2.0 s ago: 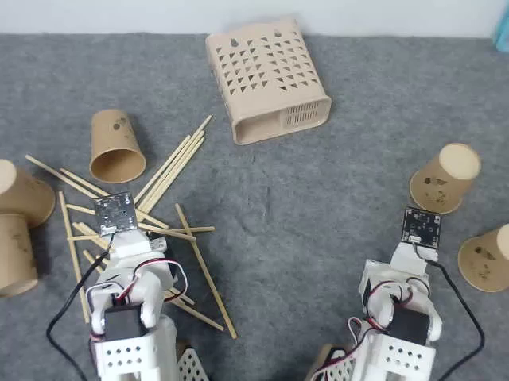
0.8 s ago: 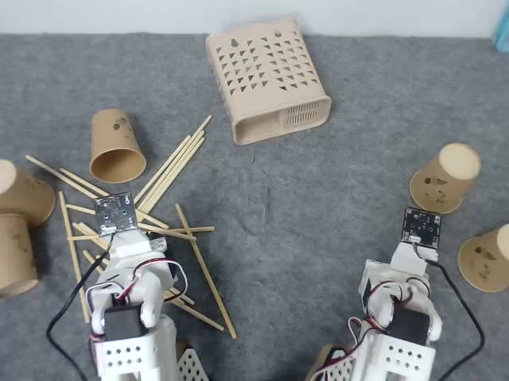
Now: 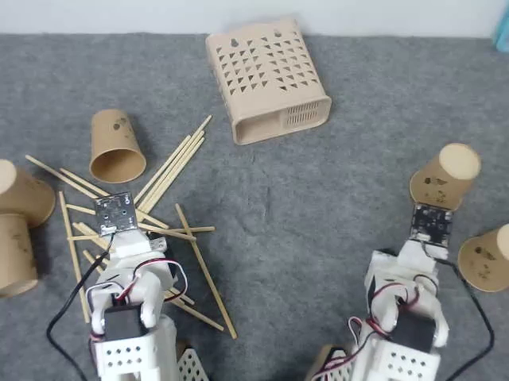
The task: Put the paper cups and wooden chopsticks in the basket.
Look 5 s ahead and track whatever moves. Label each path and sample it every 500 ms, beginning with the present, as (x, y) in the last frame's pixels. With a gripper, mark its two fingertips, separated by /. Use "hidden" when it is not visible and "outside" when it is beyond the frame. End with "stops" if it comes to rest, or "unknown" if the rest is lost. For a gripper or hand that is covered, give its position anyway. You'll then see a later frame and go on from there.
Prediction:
beige perforated plastic basket: (268, 82) (268, 82) (268, 82) (268, 82) (268, 82) (268, 82) (268, 82) (269, 82) (271, 81) (306, 115) (295, 151)
left gripper: (151, 258)/(161, 256) (151, 258)/(161, 256) (151, 258)/(161, 256) (151, 258)/(161, 256) (130, 195)/(144, 192) (147, 157)/(172, 152) (194, 139)/(223, 133) (219, 132)/(242, 131) (224, 111)/(236, 115) (251, 131)/(259, 137) (225, 151)/(235, 148)
right gripper: (382, 252)/(391, 252) (352, 215)/(360, 216) (323, 210)/(332, 210) (334, 217)/(368, 216) stops

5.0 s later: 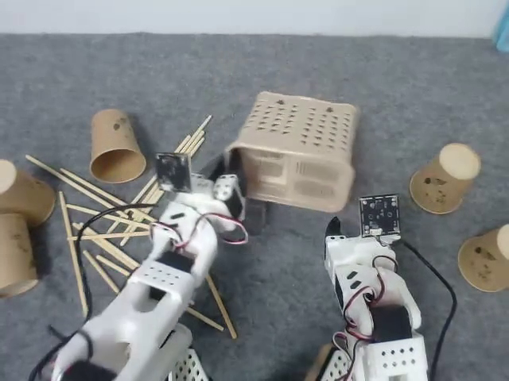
beige perforated plastic basket: (295, 151) (260, 152) stops
left gripper: (225, 151)/(235, 148) (199, 188)/(210, 190) (179, 206)/(244, 195) (177, 139)/(254, 129) (211, 92)/(263, 77) (207, 95)/(246, 84) (156, 90)/(171, 86) (135, 142)/(150, 139) (134, 197)/(145, 197) (142, 206)/(151, 204) (142, 206)/(151, 204)
right gripper: (336, 216)/(369, 216) (335, 220)/(367, 217) (335, 220)/(367, 217) (335, 220)/(367, 217) (335, 220)/(367, 217) (335, 220)/(367, 217) (335, 220)/(364, 218) (331, 221)/(344, 220) (310, 228)/(321, 227) (275, 221)/(284, 220) (275, 213)/(284, 211)

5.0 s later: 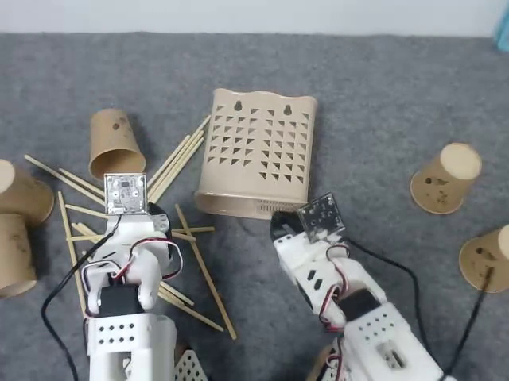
beige perforated plastic basket: (257, 155) (265, 137) (273, 120) (276, 113) (276, 113) (276, 113) (273, 109) (282, 106) (318, 125) (326, 147) (326, 147)
left gripper: (142, 206)/(151, 204) (142, 206)/(151, 204) (142, 206)/(152, 204) (142, 206)/(152, 204) (146, 206)/(155, 204) (147, 206)/(157, 204) (148, 206)/(157, 204) (148, 206)/(157, 204) (148, 206)/(157, 204) (148, 206)/(157, 204) (153, 200)/(176, 194)
right gripper: (275, 213)/(284, 211) (304, 167)/(313, 166) (333, 121)/(342, 120) (374, 113)/(383, 116) (326, 137)/(341, 138) (303, 156)/(322, 156) (300, 160)/(316, 162) (321, 155)/(334, 159) (367, 170)/(379, 171) (379, 190)/(392, 190) (380, 247)/(392, 248)

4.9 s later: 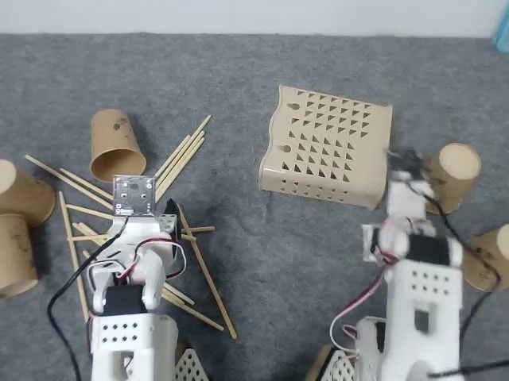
beige perforated plastic basket: (326, 147) (326, 147) (326, 147) (330, 139) (333, 132) (334, 133) (335, 135) (334, 137) (334, 137) (342, 124) (359, 119)
left gripper: (147, 206)/(171, 198) (175, 179)/(198, 179) (246, 173)/(268, 171) (270, 150)/(286, 150) (274, 141)/(287, 142) (274, 138)/(290, 137) (276, 127)/(291, 129) (255, 144)/(271, 144) (259, 163)/(275, 165) (276, 145)/(291, 147) (330, 144)/(340, 143)
right gripper: (377, 242)/(390, 243) (390, 265)/(402, 268) (390, 264)/(402, 267) (389, 264)/(401, 267) (388, 264)/(400, 266) stops

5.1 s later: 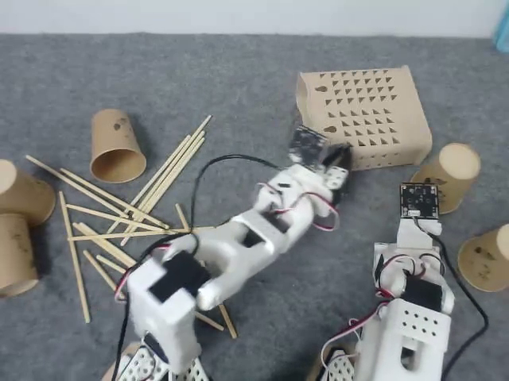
beige perforated plastic basket: (363, 118) (360, 113) (360, 113) (363, 103) (366, 92) (340, 80) (303, 73) (298, 91) (270, 108) (257, 104) (257, 97)
left gripper: (343, 144)/(351, 144) (335, 131)/(342, 133) (292, 148)/(337, 161) (310, 135)/(348, 142) (328, 122)/(358, 123) (331, 108)/(351, 106) (321, 94)/(334, 92) (308, 91)/(321, 88) (291, 109)/(306, 109) (296, 104)/(311, 104) (297, 100)/(364, 92)
right gripper: (385, 263)/(397, 264) (385, 263)/(397, 264) (385, 263)/(397, 264) (386, 253)/(397, 254) (388, 244)/(398, 243) stops

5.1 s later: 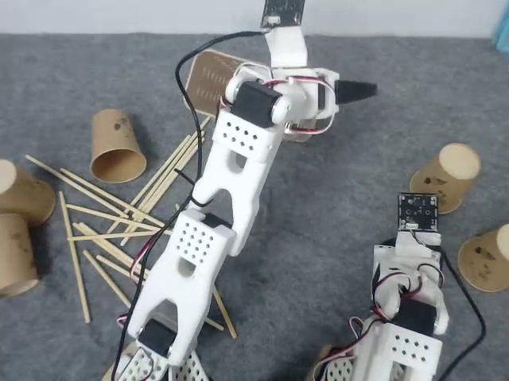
beige perforated plastic basket: (258, 95) (272, 75) (272, 75) (272, 75) (271, 75) (267, 78) (261, 93) (257, 112) (265, 123) (273, 127) (273, 127)
left gripper: (297, 99)/(377, 89) (280, 81)/(369, 52) (264, 83)/(359, 67) (266, 75)/(340, 73) (284, 78)/(354, 84) (284, 87)/(326, 93) (287, 104)/(304, 112) (289, 123)/(305, 128) (294, 133)/(325, 140) (248, 136)/(290, 138) (161, 142)/(191, 135)

